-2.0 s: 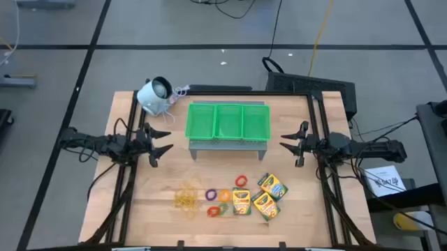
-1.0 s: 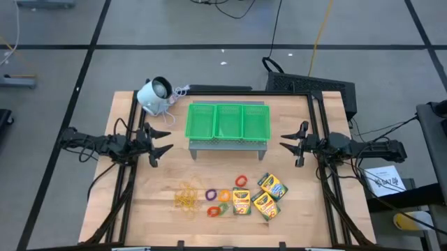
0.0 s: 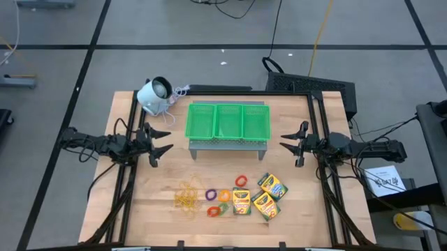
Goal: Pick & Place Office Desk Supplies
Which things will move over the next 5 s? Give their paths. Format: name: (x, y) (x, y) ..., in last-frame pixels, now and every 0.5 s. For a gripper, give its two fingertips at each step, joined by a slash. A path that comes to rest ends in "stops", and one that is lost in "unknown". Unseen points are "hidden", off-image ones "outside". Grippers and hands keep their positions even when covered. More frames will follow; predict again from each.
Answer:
robot's right gripper: (278, 145)/(279, 139) (278, 145)/(279, 139) (278, 146)/(278, 140) (278, 145)/(278, 141) (288, 156)/(284, 152) (262, 183)/(260, 170) (273, 179)/(274, 168) (272, 181)/(274, 173) (273, 178)/(274, 175) (271, 177)/(271, 177) (270, 174)/(270, 174)

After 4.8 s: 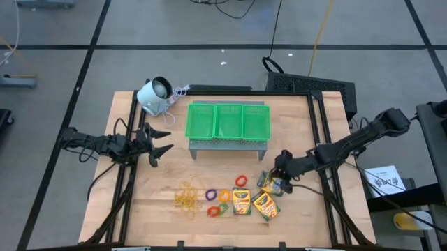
yellow and green crayon box: (271, 184) (270, 182) (260, 178) (250, 160) (249, 122) (253, 121) (258, 120) (257, 122) stops
robot's right gripper: (270, 175)/(270, 175) (267, 173)/(267, 173) (256, 174)/(256, 174) (253, 149)/(253, 149) (257, 114)/(257, 114) (263, 109)/(263, 109) (267, 114)/(267, 114) (263, 118)/(264, 118) (263, 119)/(265, 117) (260, 123)/(263, 119) (257, 151)/(258, 144)

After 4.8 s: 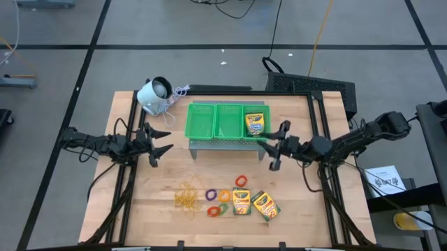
yellow and green crayon box: (265, 206) (265, 206) (265, 206) (265, 206) (265, 206) (265, 206) (264, 207) (265, 209) (262, 191) stops
robot's right gripper: (257, 140)/(258, 134) (261, 166)/(260, 160) (261, 162)/(260, 156) (249, 189)/(246, 176) (254, 196)/(252, 186) (261, 203)/(258, 194) (263, 200)/(262, 196) (263, 193)/(263, 193) (257, 180)/(257, 180) (256, 183)/(256, 177) (263, 188)/(264, 178)

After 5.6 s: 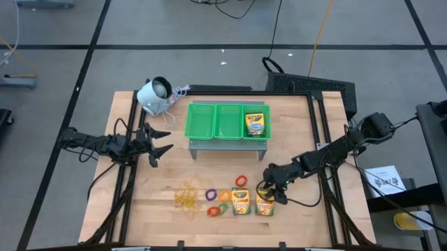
yellow and green crayon box: (265, 203) (264, 206) (262, 205) (258, 196) (255, 186) (253, 177) (250, 152) (253, 129) (257, 118) (258, 121) (255, 123)
robot's right gripper: (265, 197)/(264, 190) (267, 199)/(266, 193) (265, 192)/(265, 192) (258, 185)/(258, 185) (257, 178)/(257, 178) (257, 168)/(257, 168) (256, 139)/(256, 139) (255, 115)/(255, 115) (263, 108)/(263, 108) (261, 113)/(261, 113) (257, 113)/(257, 112)

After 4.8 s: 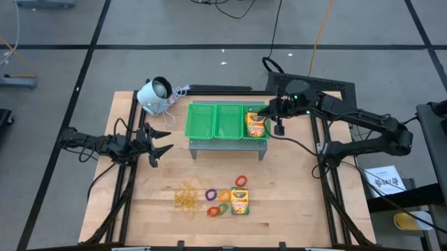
robot's right gripper: (258, 113)/(258, 113) (257, 108)/(257, 104) (253, 111)/(254, 107) (255, 128)/(256, 119) (256, 132)/(257, 121) (257, 135)/(258, 124) (259, 126)/(261, 116) (257, 130)/(258, 120) (254, 127)/(255, 117) (253, 127)/(254, 117) (249, 138)/(250, 127)

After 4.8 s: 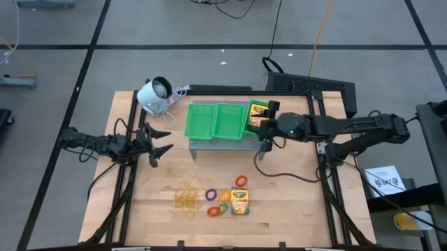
robot's right gripper: (250, 127)/(252, 116) (246, 170)/(244, 158) (239, 198)/(237, 187) (239, 195)/(239, 185) (242, 200)/(241, 192) (243, 200)/(242, 195) (245, 196)/(245, 196) (243, 194)/(243, 194) (245, 191)/(245, 190) (248, 199)/(247, 189) (247, 201)/(246, 193)

